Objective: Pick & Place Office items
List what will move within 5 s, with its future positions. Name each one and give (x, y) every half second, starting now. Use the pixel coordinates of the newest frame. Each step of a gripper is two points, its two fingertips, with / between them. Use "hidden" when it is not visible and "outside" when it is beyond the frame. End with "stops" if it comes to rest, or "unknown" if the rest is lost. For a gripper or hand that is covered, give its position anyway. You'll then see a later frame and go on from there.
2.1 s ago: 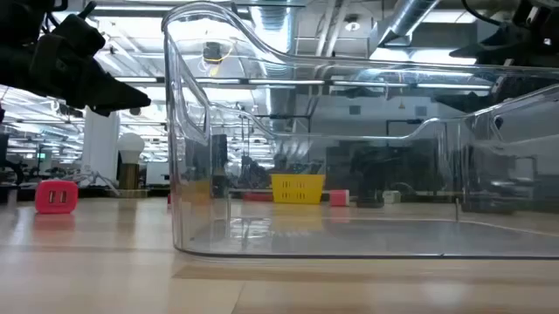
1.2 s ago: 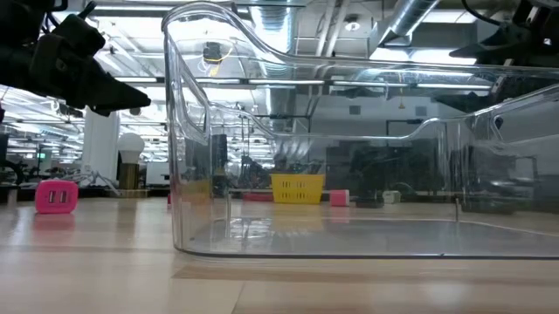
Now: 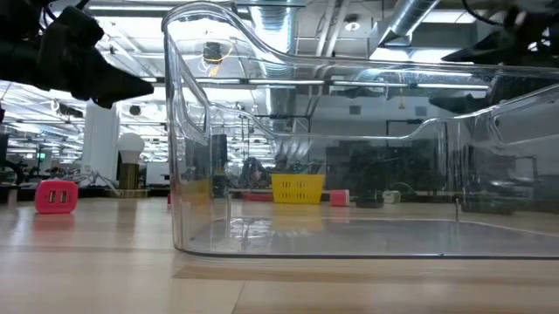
robot's left gripper: (155, 89)/(153, 86) outside outside outside outside outside outside outside outside outside outside
robot's right gripper: (443, 56)/(431, 95) outside outside outside outside outside outside outside outside outside outside

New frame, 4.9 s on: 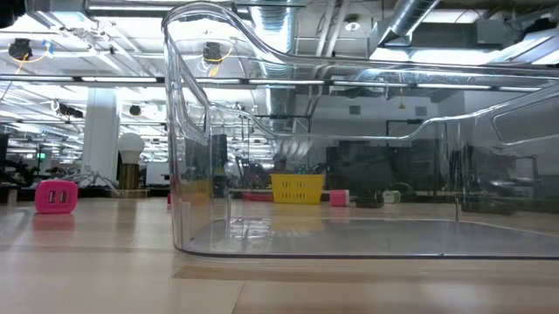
blue pen: hidden hidden hidden hidden hidden hidden hidden hidden (325, 54) (320, 113) (289, 147)
robot's right gripper: outside outside outside outside outside outside outside (498, 25)/(495, 26) (327, 64)/(333, 67) (316, 114)/(322, 118) (284, 146)/(290, 148)

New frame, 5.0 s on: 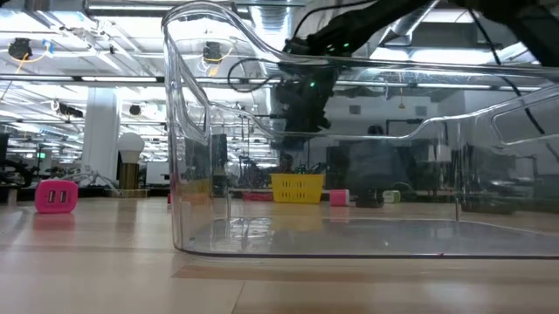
blue pen: (289, 147) (297, 159) (304, 172) (301, 174) (300, 174) hidden hidden hidden hidden hidden hidden
robot's right gripper: (284, 146)/(290, 148) (296, 154)/(303, 156) (303, 168)/(309, 171) (298, 170)/(304, 174) (292, 168)/(299, 171) (292, 166)/(298, 170) (329, 125)/(334, 130) (396, 141)/(404, 146) (456, 167)/(460, 167) (477, 178)/(482, 177) (495, 213)/(504, 208)

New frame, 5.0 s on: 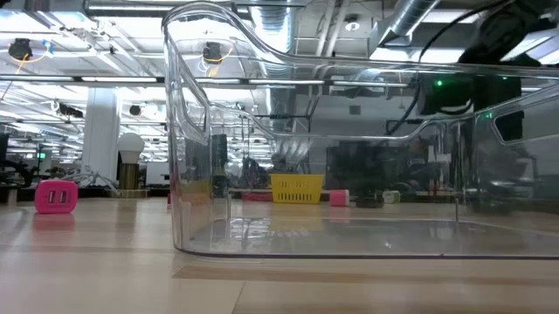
black stapler: (488, 206) (486, 206) (485, 206) (376, 122) (300, 118) (298, 157) (301, 174) (297, 176) hidden hidden hidden
robot's right gripper: (495, 213)/(504, 208) (493, 218)/(502, 214) (491, 214)/(497, 211) (370, 99)/(375, 109) (289, 120)/(296, 128) (298, 157)/(305, 160) (300, 169)/(306, 170) (293, 167)/(300, 168) (296, 167)/(305, 168) (323, 151)/(329, 151) (342, 107)/(347, 110)

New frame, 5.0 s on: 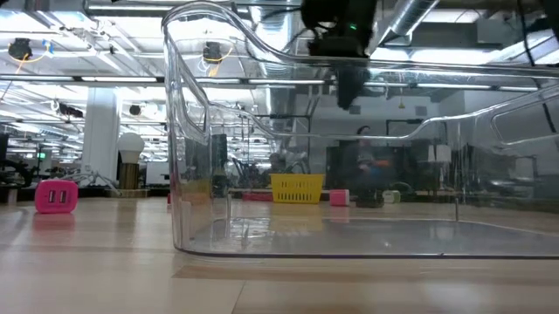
black binder clip: (369, 201) (369, 201) (369, 201) (368, 202) (367, 202) (366, 202) (366, 202) (365, 202) (364, 202) (364, 202) (369, 176)
robot's right gripper: (342, 107)/(347, 110) (392, 160)/(400, 159) (387, 181)/(387, 181) (372, 185)/(372, 185) (371, 195)/(371, 195) (382, 206)/(382, 206) (379, 169)/(379, 169) (378, 184)/(385, 186) (377, 210)/(383, 209) (370, 208)/(375, 207) (381, 197)/(382, 197)

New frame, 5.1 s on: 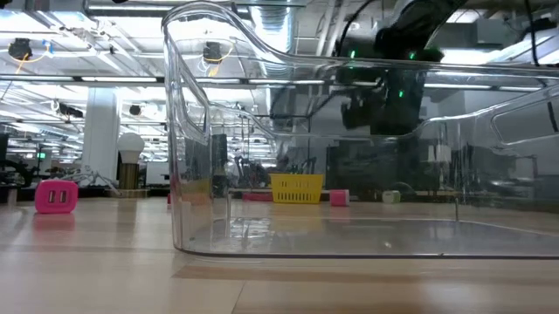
black binder clip: (370, 169) (327, 78) (286, 113) (287, 161) (289, 173) hidden hidden hidden hidden hidden hidden
robot's left gripper: outside outside outside outside outside outside outside outside (233, 35)/(237, 32) (237, 125)/(245, 123) (246, 158)/(249, 156)
robot's right gripper: (382, 185)/(383, 186) (323, 82)/(327, 91) (286, 113)/(292, 120) (290, 159)/(297, 162) (294, 165)/(300, 168) (294, 165)/(306, 168) (303, 90)/(310, 95) outside outside outside outside

